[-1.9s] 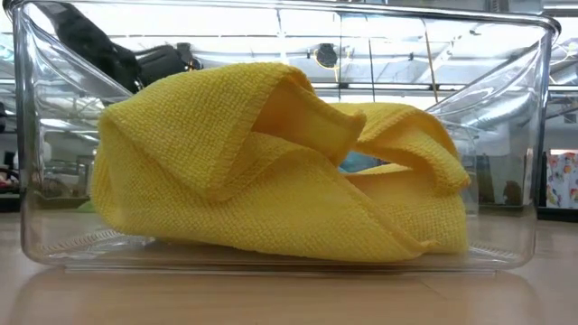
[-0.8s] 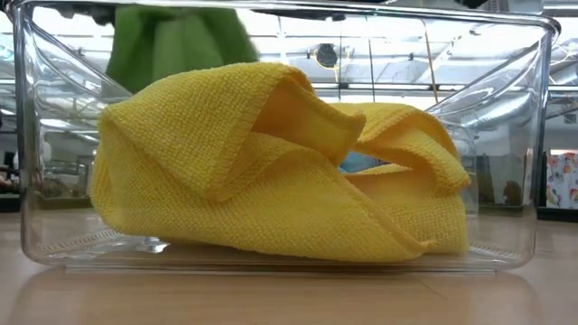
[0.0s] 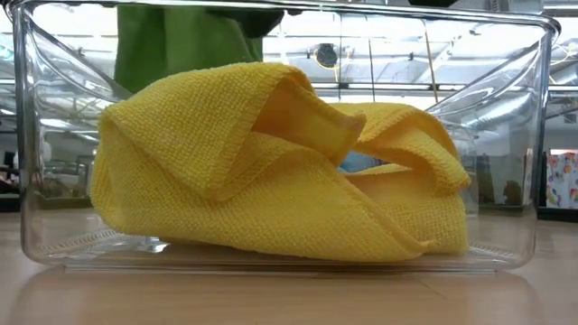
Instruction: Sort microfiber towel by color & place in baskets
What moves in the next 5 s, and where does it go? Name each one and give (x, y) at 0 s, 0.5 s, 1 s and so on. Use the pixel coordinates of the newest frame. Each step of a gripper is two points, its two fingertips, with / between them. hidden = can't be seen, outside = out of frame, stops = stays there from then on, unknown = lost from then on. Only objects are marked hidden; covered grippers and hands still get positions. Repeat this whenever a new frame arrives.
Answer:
green microfiber towel: (183, 51) (173, 43) (182, 42) (218, 54) (266, 46) (249, 35) (244, 31) (248, 27) (255, 32) (256, 25) (256, 26)
robot's right gripper: (217, 6)/outside (194, 5)/(222, 7) outside (215, 27)/(217, 27) (261, 17)/(262, 17) outside outside outside outside (302, 1)/(304, 12) outside

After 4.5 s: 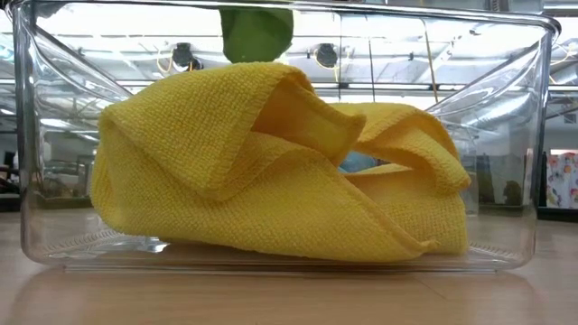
green microfiber towel: (256, 25) (256, 26) (256, 26) (256, 27) (278, 27) (309, 69) hidden hidden hidden hidden hidden
robot's left gripper: outside outside outside outside (233, 2)/outside outside (234, 12)/(246, 8) (234, 20)/(246, 13) (234, 25)/(246, 19) (234, 28)/(245, 24) (235, 32)/(246, 27)
robot's right gripper: (302, 1)/(304, 12) outside outside outside/(265, 6) (279, 2)/(280, 2) (313, 66)/(314, 66) (324, 125)/(325, 125) (331, 161)/(334, 161) (337, 141)/(349, 144) (390, 148)/(396, 144) (412, 190)/(415, 180)

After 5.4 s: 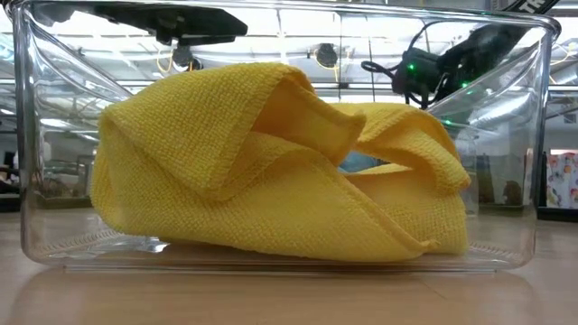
green microfiber towel: hidden hidden hidden hidden hidden (377, 34) (363, 24) (348, 15) (345, 24) (345, 38) (346, 40)
robot's left gripper: (235, 32)/(246, 28) (235, 35)/(245, 32) (235, 35)/(245, 32) (242, 21)/(247, 12) outside outside outside outside outside (329, 23)/(331, 22) (336, 18)/(337, 16)
robot's right gripper: (409, 194)/(409, 181) (408, 203)/(403, 191) (412, 211)/(413, 210) (426, 197)/(426, 197) (409, 59)/(409, 59) outside outside outside outside outside outside

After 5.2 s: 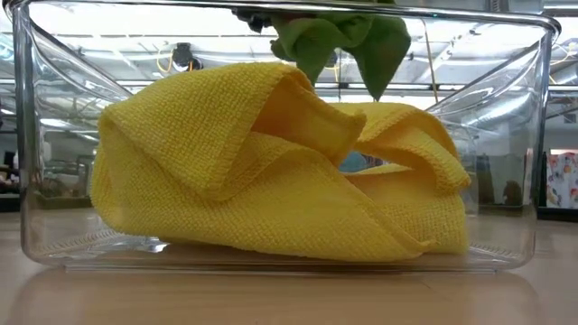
green microfiber towel: (347, 38) (329, 34) (329, 38) (338, 38) (320, 36) (303, 76) hidden hidden hidden hidden hidden
robot's left gripper: (336, 12)/(337, 10) outside outside (306, 30)/(309, 24) (243, 65)/(248, 73) (250, 60)/(256, 69) (256, 52)/(263, 58) (257, 50)/(265, 56) (257, 51)/(265, 56) (260, 51)/(266, 54) (261, 48)/(269, 49)
robot's right gripper: outside (325, 15)/(339, 21) (325, 26)/(328, 27) (338, 24)/(338, 24) (324, 32)/(325, 32) (304, 79)/(305, 80) (294, 121)/(295, 122) (286, 139)/(290, 141) (287, 131)/(299, 138) (292, 101)/(306, 113) (295, 92)/(309, 102)

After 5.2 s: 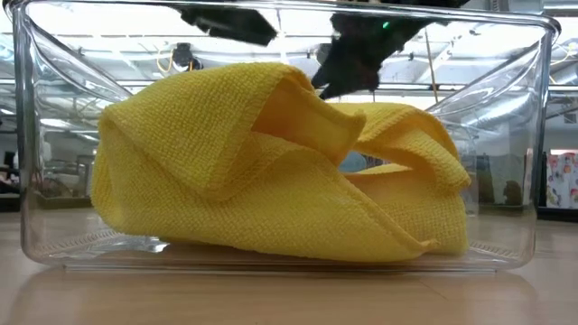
robot's left gripper: (267, 41)/(273, 39) outside (240, 45)/(240, 45) (189, 71)/(189, 70) (170, 75)/(170, 74) (169, 64)/(168, 63) (170, 50)/(169, 49) (179, 55)/(179, 55) (183, 65)/(183, 65) (184, 77)/(184, 76) (176, 63)/(176, 63)
robot's right gripper: (310, 89)/(320, 99) (409, 34)/(408, 35) (476, 30)/(476, 31) (513, 65)/(513, 65) (496, 96)/(496, 96) (502, 85)/(502, 85) (523, 36)/(523, 36) (503, 39)/(503, 39) (480, 67)/(480, 67) (469, 74)/(469, 74) (465, 78)/(465, 78)

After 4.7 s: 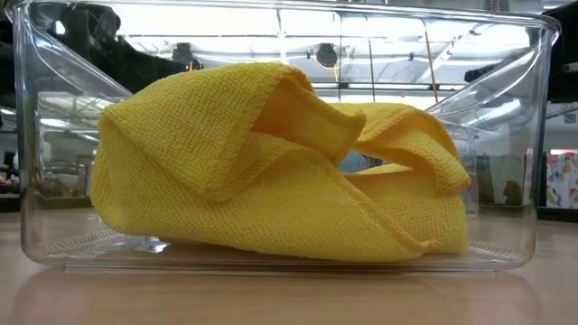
robot's left gripper: (183, 69)/(182, 68) (168, 55)/(167, 55) (160, 77)/(160, 77) (151, 85)/(151, 85) (132, 77)/(132, 77) (131, 70)/(131, 70) stops

